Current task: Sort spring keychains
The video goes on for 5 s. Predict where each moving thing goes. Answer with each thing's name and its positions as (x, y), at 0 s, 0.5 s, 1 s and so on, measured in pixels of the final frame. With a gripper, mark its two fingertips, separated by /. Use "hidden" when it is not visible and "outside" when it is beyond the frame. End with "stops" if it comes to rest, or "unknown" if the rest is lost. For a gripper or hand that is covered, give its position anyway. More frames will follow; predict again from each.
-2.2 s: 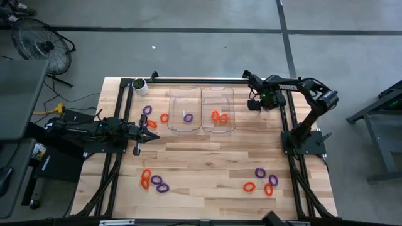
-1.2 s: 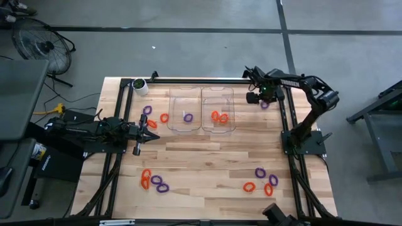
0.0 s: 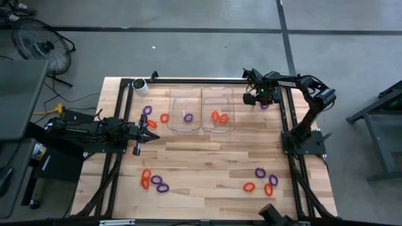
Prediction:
purple spring keychain: (264, 105) (261, 105) (259, 105) (258, 104) hidden hidden (214, 85) (200, 96) (190, 104) (189, 106) (189, 109)
robot's right gripper: (254, 106)/(263, 106) (250, 109)/(258, 109) (252, 110)/(255, 110) (253, 109)/(253, 109) (252, 101)/(252, 101) (233, 84)/(233, 84) (213, 85)/(213, 85) (198, 100)/(198, 100) (189, 107)/(189, 107) (189, 109)/(190, 107) (188, 111)/(190, 105)

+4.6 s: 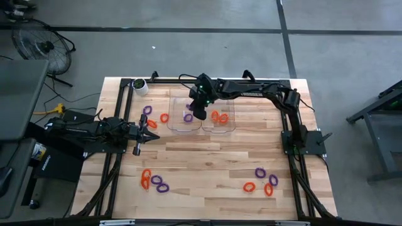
purple spring keychain: (189, 107) (189, 109) (189, 112) stops
robot's right gripper: (189, 110)/(190, 107) (189, 111)/(190, 105) (200, 111)/(202, 105) (222, 115)/(223, 108) (228, 142)/(228, 135) (244, 161)/(244, 154) (251, 181)/(251, 174) (251, 187)/(249, 180) (250, 186)/(248, 179) (249, 186)/(247, 179) (249, 183)/(249, 183)

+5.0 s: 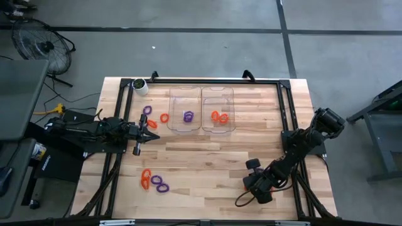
orange spring keychain: (249, 186) (243, 180) (233, 165) (221, 137) (215, 116) (215, 113) (212, 111) (207, 114) stops
robot's right gripper: (249, 183)/(249, 183) (245, 180)/(245, 180) (235, 163)/(235, 163) (221, 136)/(221, 136) (220, 105)/(220, 105) (223, 96)/(223, 96) (221, 99)/(224, 97) (221, 102)/(226, 99) (237, 123)/(240, 119) (256, 147)/(259, 143) (264, 163)/(267, 158)

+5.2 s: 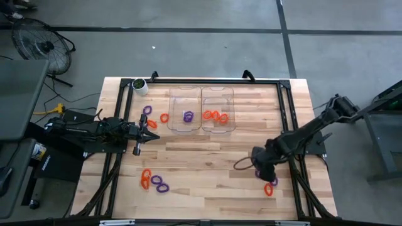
robot's right gripper: (265, 169)/(266, 162) (263, 174)/(264, 164) (261, 174)/(262, 163) (259, 174)/(262, 164) (259, 174)/(260, 170) (258, 174)/(259, 171) (255, 173)/(256, 171) (245, 171)/(245, 170) (238, 168)/(238, 168) (243, 174)/(244, 172) (241, 171)/(243, 163)

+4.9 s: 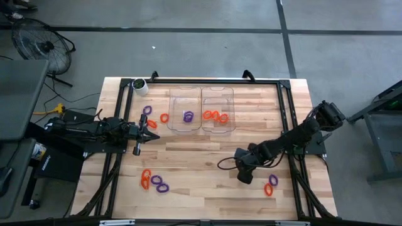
purple spring keychain: hidden hidden hidden hidden (236, 168) (221, 154) (207, 136) (195, 118) (189, 117) (187, 126) (187, 128)
robot's right gripper: (241, 171)/(243, 163) (245, 172)/(246, 165) (245, 172)/(246, 166) (246, 171)/(246, 170) (238, 165)/(238, 165) (222, 152)/(222, 152) (200, 121)/(200, 121) (191, 104)/(191, 104) (189, 114)/(189, 114) (189, 116)/(190, 112) (196, 108)/(199, 102)

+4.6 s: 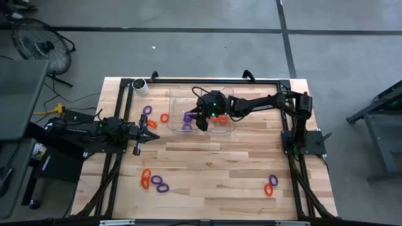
orange spring keychain: (268, 190) (268, 190) (268, 190) (268, 190) (268, 190) (268, 190) (268, 190) hidden hidden (271, 190) (255, 178)
robot's right gripper: (189, 116)/(190, 112) (202, 109)/(205, 103) (231, 133)/(233, 130) (247, 167)/(249, 164) (262, 192)/(266, 191) (267, 193)/(271, 191) (264, 195)/(272, 191) (262, 194)/(270, 190) (262, 193)/(269, 189) (267, 190)/(269, 189) (263, 192)/(263, 192)

